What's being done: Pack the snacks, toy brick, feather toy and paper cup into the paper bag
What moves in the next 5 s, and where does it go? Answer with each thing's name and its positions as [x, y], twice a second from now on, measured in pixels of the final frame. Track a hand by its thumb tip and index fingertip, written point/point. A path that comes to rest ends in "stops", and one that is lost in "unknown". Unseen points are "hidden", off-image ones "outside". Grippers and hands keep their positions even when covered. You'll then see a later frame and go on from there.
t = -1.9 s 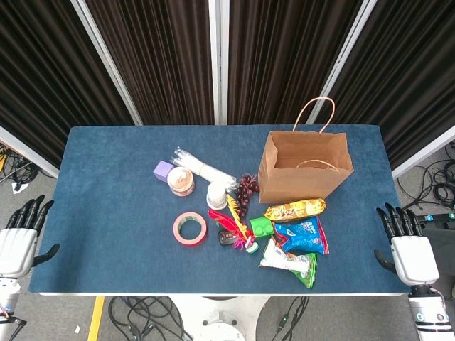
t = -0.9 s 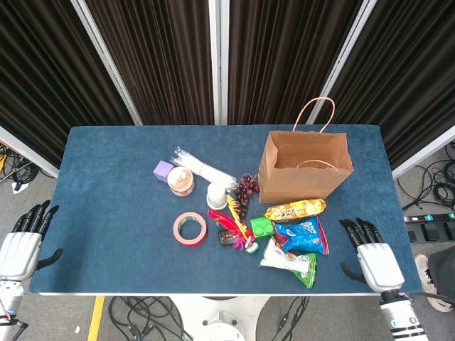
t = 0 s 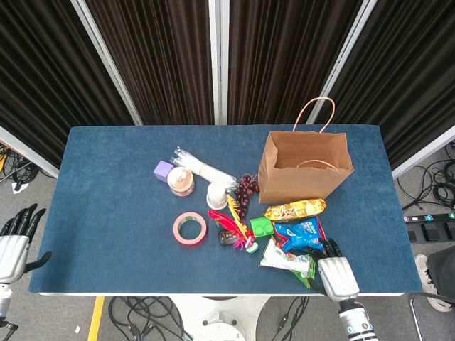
white and green snack bag: [288, 262] [286, 261] [285, 261] [285, 261] [287, 261] [290, 262] [292, 260] [285, 233] [296, 168] [321, 133] [321, 140]
left robot hand: [50, 253]/[45, 210] [47, 252]/[41, 209] [45, 253]/[39, 210] [47, 255]/[41, 212] [48, 255]/[43, 211] [50, 253]/[44, 210] [51, 252]/[45, 209] [52, 251]/[46, 208] [54, 251]/[49, 207] [56, 252]/[53, 209] [58, 254]/[55, 210]
right robot hand: [309, 280]/[305, 248] [300, 279]/[295, 247] [297, 283]/[291, 248] [297, 279]/[291, 249] [300, 275]/[295, 248] [302, 273]/[297, 250] [304, 271]/[301, 254] [301, 249]/[299, 232] [311, 189]/[311, 172] [333, 154]/[335, 137] [332, 157]/[333, 140]

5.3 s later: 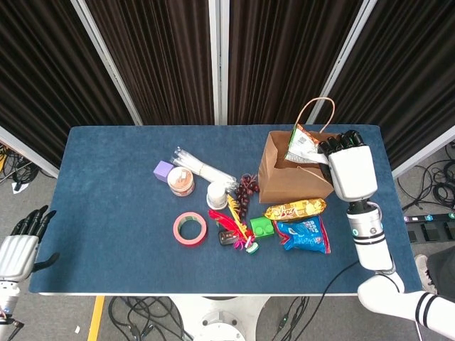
white and green snack bag: [311, 150] [317, 162] [305, 172] [308, 170] [311, 169] [314, 167] [316, 166] [316, 166] [316, 166] [316, 166] hidden
blue snack bag: [302, 234] [302, 234] [302, 234] [302, 234] [302, 234] [302, 234] [302, 234] [302, 234] [305, 233] [299, 229] [287, 194]
right robot hand: [321, 164]/[320, 147] [315, 168]/[314, 139] [316, 175]/[315, 142] [323, 223]/[320, 189] [323, 254]/[316, 223] [312, 254]/[306, 222] [304, 253]/[299, 222] [301, 251]/[295, 222] [303, 247]/[296, 222] [300, 248]/[290, 220] [289, 223]/[277, 191]

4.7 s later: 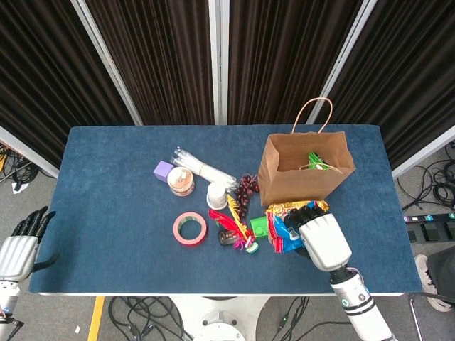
blue snack bag: [294, 227] [282, 172] [311, 128] [326, 128] [318, 139] [302, 164] [299, 169] stops
right robot hand: [296, 249]/[286, 220] [285, 205]/[271, 171] [304, 161]/[296, 125] [319, 155]/[312, 120] [315, 159]/[308, 127] [309, 155]/[308, 123] [289, 172]/[287, 139] [306, 221]/[294, 191] [311, 234]/[296, 207] [308, 234]/[295, 205] [306, 236]/[291, 206]

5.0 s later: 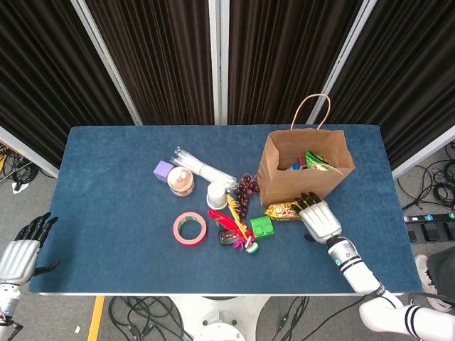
gold biscuit pack: [296, 210] [296, 210] [299, 213] [301, 216] [304, 221] [306, 226] [293, 221] [241, 202] [245, 151] [317, 112] [314, 129]
left robot hand: [59, 261]/[58, 217] [61, 260]/[60, 217] [62, 261]/[61, 218] [63, 261]/[62, 219] [63, 261]/[62, 219] [63, 260]/[62, 218] [64, 259]/[64, 218] [65, 258]/[64, 216] stops
right robot hand: [306, 236]/[291, 206] [303, 236]/[289, 202] [303, 236]/[288, 202] [303, 236]/[288, 204] [303, 236]/[289, 206] [304, 237]/[293, 211] [295, 232]/[284, 207] [252, 216]/[234, 188] [245, 180]/[230, 144] [314, 135]/[308, 99] [310, 144]/[304, 114]

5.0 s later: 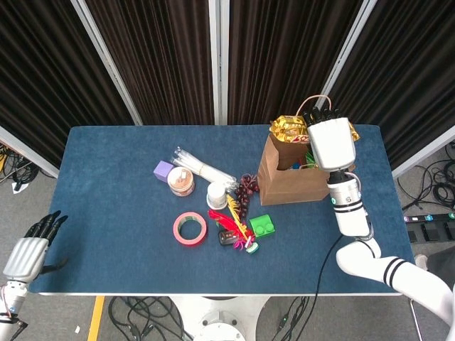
gold biscuit pack: [314, 129] [316, 136] [308, 150] [301, 159] hidden [298, 160] stops
left robot hand: [68, 259]/[68, 216] [68, 259]/[68, 216] [68, 259]/[68, 216] [69, 258]/[69, 215] [68, 257]/[67, 215] [64, 258]/[63, 215] [62, 259]/[61, 216] [59, 260]/[58, 217] stops
right robot hand: [310, 144]/[304, 114] [313, 149]/[307, 119] [311, 155]/[307, 123] [292, 155]/[289, 120] [252, 197]/[240, 160] [258, 231]/[239, 204] [267, 236]/[247, 210] [269, 239]/[249, 212] [269, 240]/[247, 214] [271, 242]/[249, 215] [270, 243]/[250, 218]

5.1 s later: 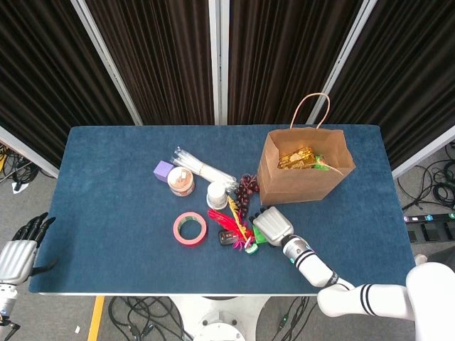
green toy brick: [263, 232] [261, 229] [228, 197] [260, 135] [300, 118] [300, 136] [286, 155] stops
left robot hand: [57, 260]/[55, 217] [58, 260]/[55, 217] [59, 261]/[58, 217] [60, 259]/[59, 216] [63, 259]/[62, 217] [63, 260]/[63, 217] [65, 259]/[64, 217] [64, 259]/[63, 216] [63, 259]/[61, 216] [61, 260]/[59, 217] [59, 261]/[58, 218]
right robot hand: [269, 243]/[250, 219] [268, 240]/[250, 215] [238, 211]/[219, 180] [267, 155]/[261, 114] [305, 137]/[303, 98] [311, 146]/[308, 109] [303, 149]/[301, 110] [266, 169]/[263, 128] [232, 214]/[218, 174] [241, 241]/[226, 204] [250, 245]/[235, 209]

